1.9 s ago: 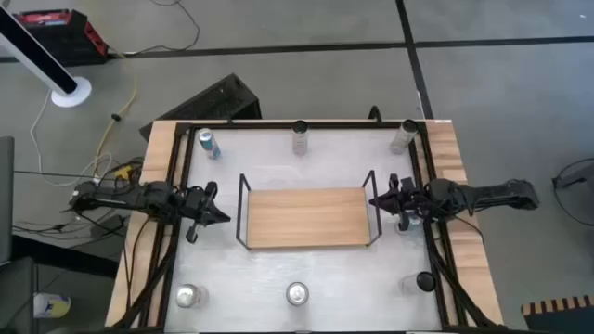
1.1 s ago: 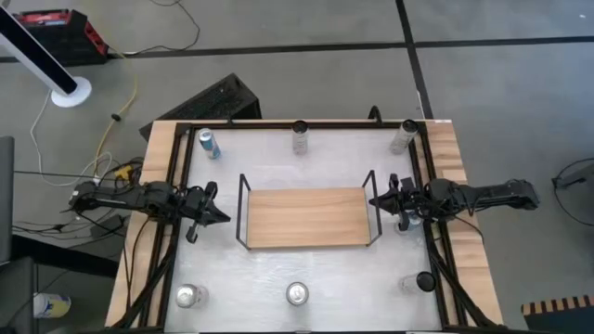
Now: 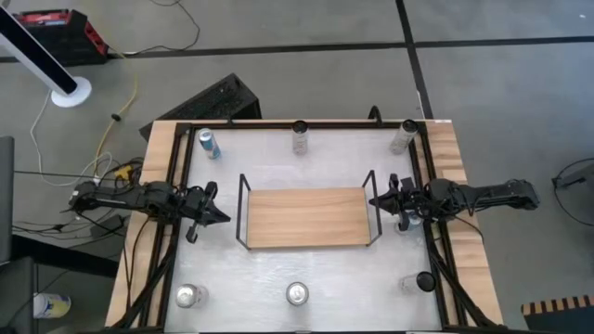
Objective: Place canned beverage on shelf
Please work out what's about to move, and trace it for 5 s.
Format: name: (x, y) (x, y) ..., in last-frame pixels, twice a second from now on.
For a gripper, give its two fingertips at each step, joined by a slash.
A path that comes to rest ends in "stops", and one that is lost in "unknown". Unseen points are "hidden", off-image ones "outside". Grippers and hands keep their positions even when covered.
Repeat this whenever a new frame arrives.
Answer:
robot's left gripper: (230, 220)/(230, 220) (230, 220)/(230, 220) (230, 220)/(230, 220) (230, 220)/(230, 220) (230, 220)/(230, 220) (230, 220)/(230, 220) (230, 220)/(230, 220) (229, 197)/(229, 197) stops
robot's right gripper: (369, 202)/(369, 201) (369, 202)/(369, 201) (369, 202)/(369, 201) (369, 202)/(369, 201) (369, 202)/(369, 201) (369, 202)/(369, 201) (369, 202)/(369, 201) (369, 202)/(369, 201) (374, 199)/(374, 199) (374, 193)/(374, 193) (374, 187)/(374, 186)

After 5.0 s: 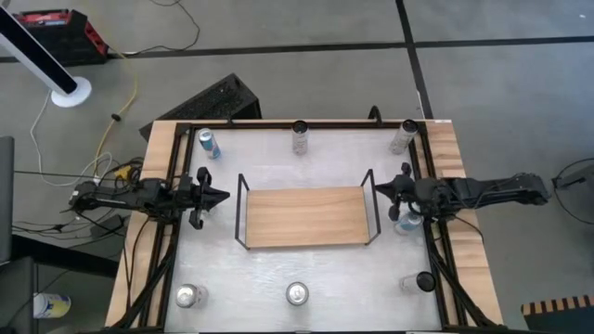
robot's left gripper: (229, 195)/(229, 195) (229, 189)/(229, 189) (229, 189)/(229, 189) (224, 183)/(224, 183) (235, 162)/(238, 170) (238, 140)/(246, 161) (205, 118)/(221, 131) (267, 115)/(276, 128) (299, 117)/(305, 134) stops
robot's right gripper: (374, 187)/(374, 186) (378, 170)/(378, 170) (399, 130)/(400, 130) (387, 123)/(390, 120) (372, 131)/(378, 123) (368, 154)/(375, 141) (365, 178)/(367, 163) stops

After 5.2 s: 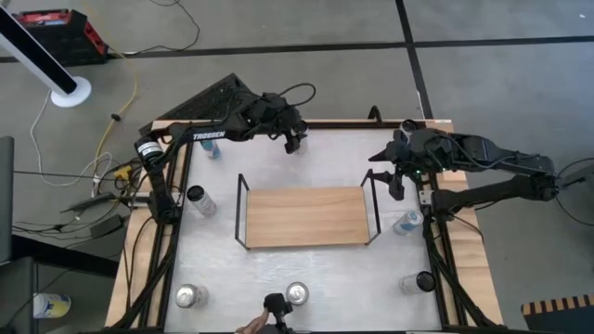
silver can with black lid: (300, 137) (295, 148) (290, 159) (285, 170) (269, 184) (268, 189) stops
robot's left gripper: (301, 117)/(307, 134) (301, 121)/(305, 133) (314, 130)/(316, 144) (289, 151)/(289, 168) (268, 168)/(271, 183) (271, 173)/(275, 188) (270, 174)/(273, 189) (268, 174)/(273, 195) (269, 174)/(273, 195) (273, 163)/(277, 187) (243, 147)/(250, 172)
robot's right gripper: (366, 176)/(368, 160) (366, 176)/(368, 160) (366, 176)/(368, 160) (364, 175)/(366, 160) (350, 178)/(353, 162) (347, 179)/(349, 164) (347, 179)/(350, 164) (347, 179)/(350, 164) (347, 179)/(350, 164) (363, 142)/(373, 131) (395, 116)/(409, 113)

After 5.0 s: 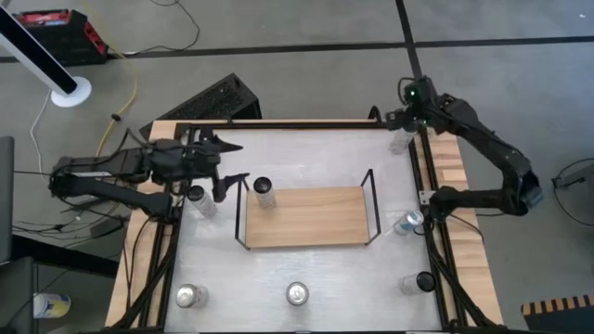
silver can with black lid: (404, 136) (404, 136) (404, 136) (404, 136) (404, 136) (404, 136) (403, 136) (401, 135) (395, 128) (347, 134) (296, 182)
robot's left gripper: (243, 147)/(250, 172) (245, 162)/(247, 187) (237, 176)/(240, 202) (234, 196)/(232, 222) stops
robot's right gripper: (395, 116)/(409, 113) (381, 106)/(394, 103) (398, 113)/(413, 109) (403, 116)/(418, 117) (401, 121)/(423, 123) (401, 130)/(423, 133) (393, 125)/(414, 129) (396, 125)/(414, 129) (387, 119)/(403, 120) (346, 113)/(362, 107) (289, 184)/(302, 169)

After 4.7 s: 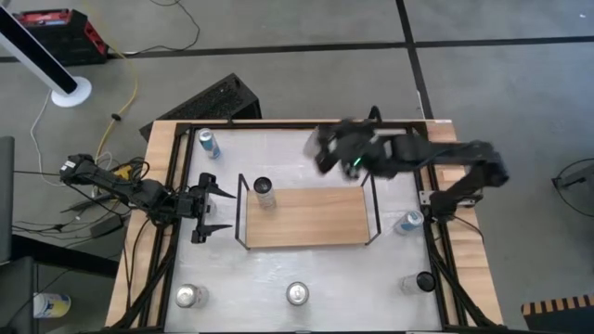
silver can with black lid: (318, 142) (281, 209) (274, 215) (268, 220) stops
robot's right gripper: (315, 142)/(330, 131) (276, 209)/(287, 193) (265, 217)/(275, 202) (264, 220)/(274, 205) (263, 221)/(274, 205) (263, 230)/(273, 212) (265, 229)/(275, 211) (268, 232)/(278, 210) (277, 234)/(278, 210) (273, 232)/(271, 208) (270, 230)/(268, 205)

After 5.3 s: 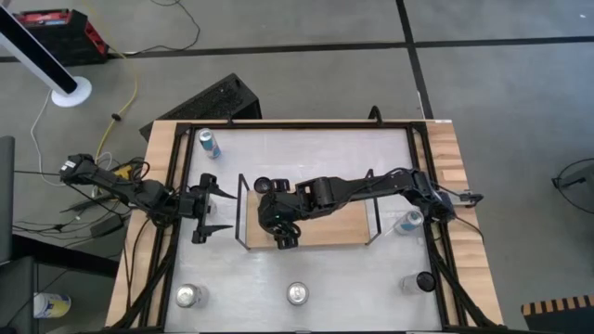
robot's left gripper: (236, 199)/(233, 225) (236, 199)/(233, 225) (236, 199)/(233, 225) (236, 199)/(233, 225) (236, 199)/(233, 225) (236, 199)/(233, 225) (236, 199)/(233, 225) (236, 199)/(233, 226) (236, 190)/(236, 216) (199, 141)/(210, 161) (181, 130)/(197, 145)
robot's right gripper: (270, 229)/(267, 206) (268, 228)/(268, 208) (265, 226)/(269, 207) (263, 224)/(271, 206) (262, 222)/(272, 205) (260, 222)/(271, 203) (258, 222)/(268, 203) (262, 222)/(271, 200) (317, 192)/(328, 171) (354, 169)/(366, 151) (361, 182)/(369, 164)

